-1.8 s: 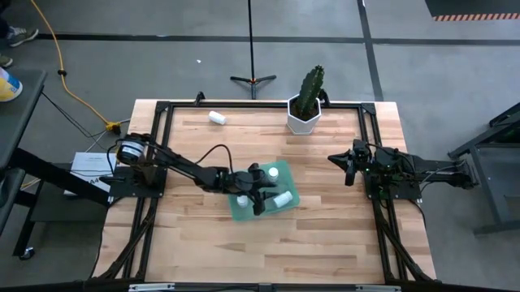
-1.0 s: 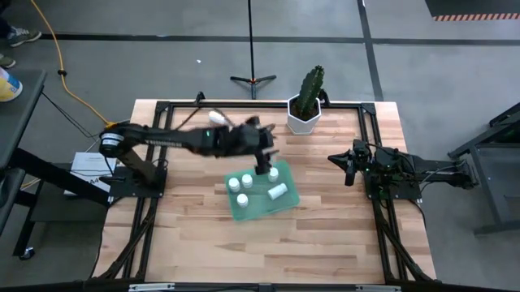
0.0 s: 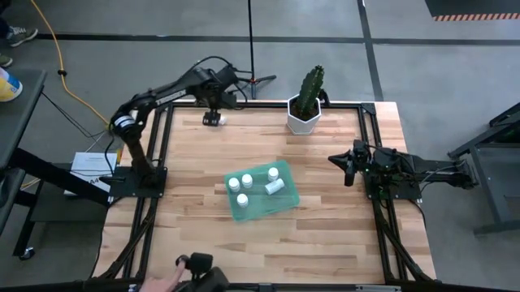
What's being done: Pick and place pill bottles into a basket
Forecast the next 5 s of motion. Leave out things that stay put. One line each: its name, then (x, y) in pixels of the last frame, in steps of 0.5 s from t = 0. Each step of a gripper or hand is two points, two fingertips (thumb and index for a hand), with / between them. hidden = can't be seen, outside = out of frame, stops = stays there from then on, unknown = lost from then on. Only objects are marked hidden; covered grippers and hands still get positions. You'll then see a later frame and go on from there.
white pill bottle: (217, 118) (217, 118) (217, 118) (217, 118) (217, 118) (217, 118) (217, 118) (216, 118) (223, 125) (244, 125) (269, 137)
white pill bottle: (275, 187) (275, 187) (277, 190) (279, 194) stops
hand on the left: (179, 283)/(183, 261) (188, 273)/(192, 254) (194, 268)/(197, 250) (196, 267)/(201, 250) (200, 267)/(204, 251) (199, 268)/(203, 252) (196, 268)/(200, 251) (198, 270)/(199, 256) (203, 283)/(204, 272) outside outside
robot's left gripper: (218, 102)/(216, 117) (220, 110)/(215, 124) (223, 111)/(219, 123) (224, 115)/(219, 127) (227, 116)/(222, 128) (226, 118)/(223, 127) (224, 115)/(220, 128) (224, 117)/(221, 125) (226, 124)/(224, 132) (248, 121)/(249, 129) (276, 133)/(276, 142)

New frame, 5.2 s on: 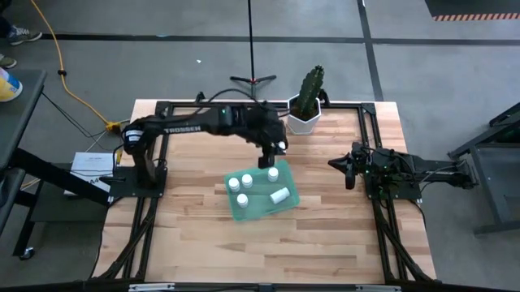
white pill bottle: (278, 146) (287, 171) (281, 176) (271, 182) (266, 183) (264, 185) stops
robot's left gripper: (283, 143)/(283, 154) (292, 164)/(293, 175) (286, 171)/(288, 181) (275, 175)/(278, 185) (268, 175)/(272, 184) (269, 180)/(271, 190) (270, 184)/(272, 194) (270, 181)/(273, 194) (275, 179)/(277, 188) (236, 162)/(237, 164) (211, 157)/(211, 159)

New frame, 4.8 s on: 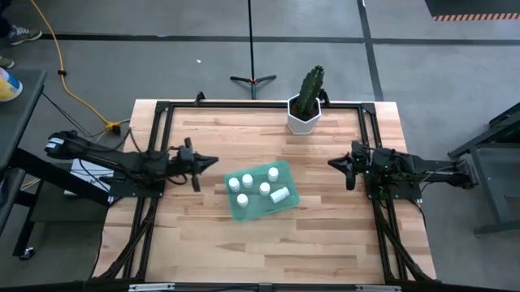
robot's left gripper: (218, 159)/(219, 160) (206, 156)/(207, 157) (209, 156)/(209, 157) (208, 158)/(209, 159) (208, 158)/(209, 161) (208, 157)/(209, 166) stops

